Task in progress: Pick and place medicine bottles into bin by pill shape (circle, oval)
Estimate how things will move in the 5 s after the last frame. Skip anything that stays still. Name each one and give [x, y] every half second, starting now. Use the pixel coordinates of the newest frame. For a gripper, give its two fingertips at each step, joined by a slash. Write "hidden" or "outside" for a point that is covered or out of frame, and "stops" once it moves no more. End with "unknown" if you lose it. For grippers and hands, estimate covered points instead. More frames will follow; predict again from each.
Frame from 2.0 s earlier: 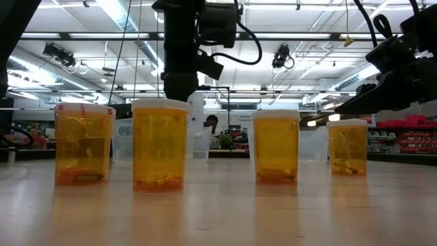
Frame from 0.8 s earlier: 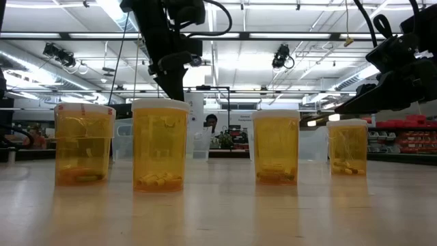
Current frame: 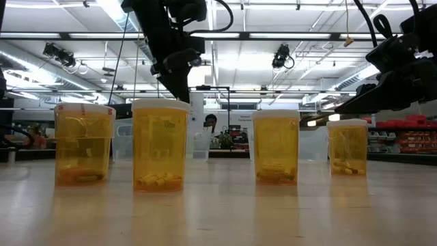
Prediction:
robot's left gripper: [185, 103]/[188, 103] [178, 126]/[181, 127] [172, 132]/[175, 134] [171, 115]/[175, 115] [170, 118]/[174, 118] [165, 129]/[170, 128] [166, 130]/[171, 128] [173, 133]/[179, 131] [172, 136]/[179, 134] [172, 133]/[180, 131] [175, 128]/[183, 127]

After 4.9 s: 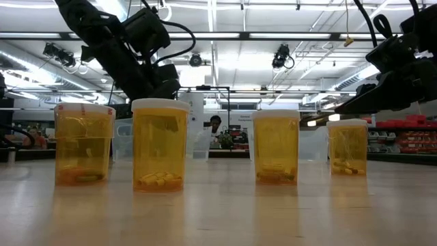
amber pill bottle with red-printed cap: [84, 144] [84, 144] [84, 144] [84, 144] [84, 144] [84, 144] [85, 144] [90, 142] [109, 131] [134, 119] [186, 106]
robot's left gripper: [172, 131]/[180, 130] [181, 117]/[188, 116] [163, 103]/[164, 91] [108, 83]/[109, 67] [37, 90]/[33, 77] [54, 122]/[58, 114] [78, 140]/[84, 139] [83, 140]/[89, 139] [99, 135]/[104, 133] [139, 112]/[144, 108] [199, 104]/[206, 99]

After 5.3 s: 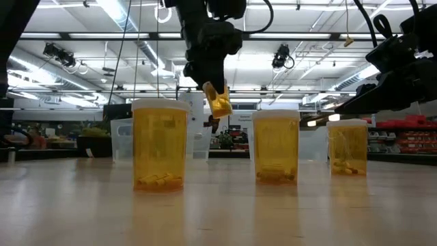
amber pill bottle with red-printed cap: [218, 98] [237, 86] [255, 92] [265, 108] [274, 110] hidden hidden hidden hidden hidden hidden
robot's left gripper: [215, 100]/[221, 94] [234, 85]/[240, 80] [255, 88]/[260, 85] [262, 106]/[268, 105] [276, 116]/[281, 116] [274, 130]/[279, 131] [266, 136]/[271, 137] [262, 138]/[266, 139] stops

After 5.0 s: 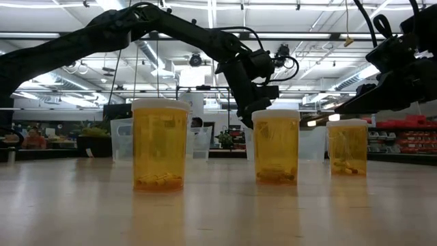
robot's left gripper: [262, 138]/[267, 139] [265, 135]/[270, 137] [275, 119]/[279, 120] [270, 111]/[268, 105] [239, 113]/[234, 101] [215, 102]/[209, 99] [177, 104]/[169, 105] [144, 100]/[139, 104] [185, 70]/[184, 72] [220, 45]/[220, 46] [237, 35]/[235, 36]

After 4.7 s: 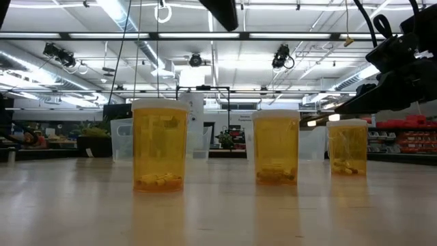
robot's left gripper: [233, 30]/[232, 31] [229, 29]/[229, 30] [220, 53]/[220, 53] [211, 67]/[210, 67] [204, 40]/[204, 40] [191, 45]/[190, 45] [170, 38]/[169, 37] [152, 41]/[150, 40] [141, 39]/[139, 38] [142, 43]/[142, 43] [142, 43]/[141, 42]
robot's right gripper: [344, 110]/[335, 114] [345, 110]/[335, 114] [343, 111]/[334, 112] [337, 91]/[329, 99] [333, 77]/[327, 93] [324, 69]/[319, 85] [297, 75]/[296, 89] [280, 70]/[279, 85] [283, 85]/[287, 95] [300, 105]/[305, 111] [315, 114]/[324, 121]

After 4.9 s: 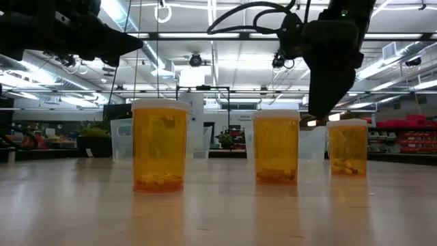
amber pill bottle with white cap: [348, 148] [348, 148] [348, 148] [344, 144] [334, 136] [304, 115] [279, 109] [277, 108] [285, 114] hidden hidden
robot's right gripper: [312, 114]/[320, 120] [328, 115]/[337, 121] [336, 126]/[340, 128] [341, 143]/[342, 141] [334, 134]/[337, 133] [298, 111]/[303, 112] [274, 106]/[281, 107] [272, 105]/[279, 105] [280, 112]/[289, 111] [282, 126]/[292, 125] [268, 128]/[278, 128]

